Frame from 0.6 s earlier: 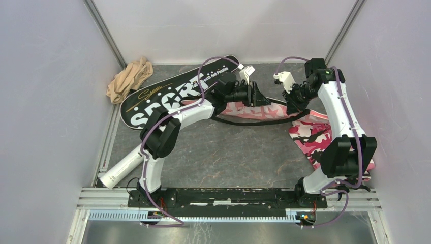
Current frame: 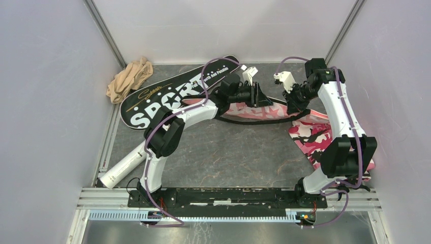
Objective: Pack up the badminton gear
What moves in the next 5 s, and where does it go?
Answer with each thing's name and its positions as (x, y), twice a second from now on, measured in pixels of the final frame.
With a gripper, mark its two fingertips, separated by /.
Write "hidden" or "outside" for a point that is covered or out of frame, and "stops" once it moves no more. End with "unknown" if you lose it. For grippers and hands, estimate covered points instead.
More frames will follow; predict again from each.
pink racket bag: (259, 111) (259, 111) (259, 111) (261, 110) (262, 109) (261, 110) (260, 110) (261, 108) (265, 108) (261, 104) (257, 102)
robot's left gripper: (269, 102)/(272, 103) (272, 101)/(273, 101) (269, 103)/(269, 103) (248, 102)/(248, 102) (209, 101)/(209, 101) (185, 103)/(185, 103) (182, 106)/(182, 106) (177, 107)/(179, 109) (194, 86)/(199, 101) (219, 91)/(220, 101) (211, 87)/(211, 87)
robot's right gripper: (288, 111)/(288, 111) (290, 111)/(290, 111) (289, 112)/(289, 111) (292, 112)/(292, 112) (294, 113)/(294, 113) (294, 113)/(294, 113) (294, 113)/(295, 113) (296, 112)/(296, 112) (295, 112)/(295, 111) (293, 108)/(293, 108) (294, 92)/(294, 91)

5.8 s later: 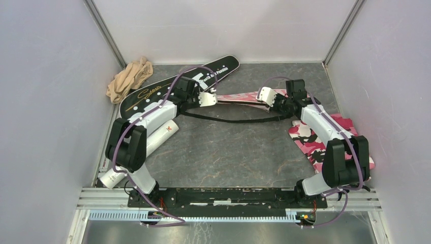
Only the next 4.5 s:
white shuttlecock tube: (138, 154) (138, 154) (143, 153) (167, 145) (202, 136) stops
robot's left gripper: (189, 96)/(190, 102) (166, 105)/(170, 120) (159, 129)/(164, 145) (189, 131)/(192, 143) (228, 124)/(229, 141) (223, 110)/(227, 128) (178, 82)/(194, 95) (151, 80)/(172, 84) (152, 83)/(173, 88) (154, 84)/(174, 89)
robot's right gripper: (275, 108)/(275, 107) (275, 124)/(282, 108) (271, 125)/(279, 108) (269, 125)/(278, 109) (269, 123)/(281, 108) (270, 122)/(282, 107) (273, 104)/(290, 91) (282, 90)/(304, 81) (283, 96)/(305, 85) (283, 97)/(305, 86)

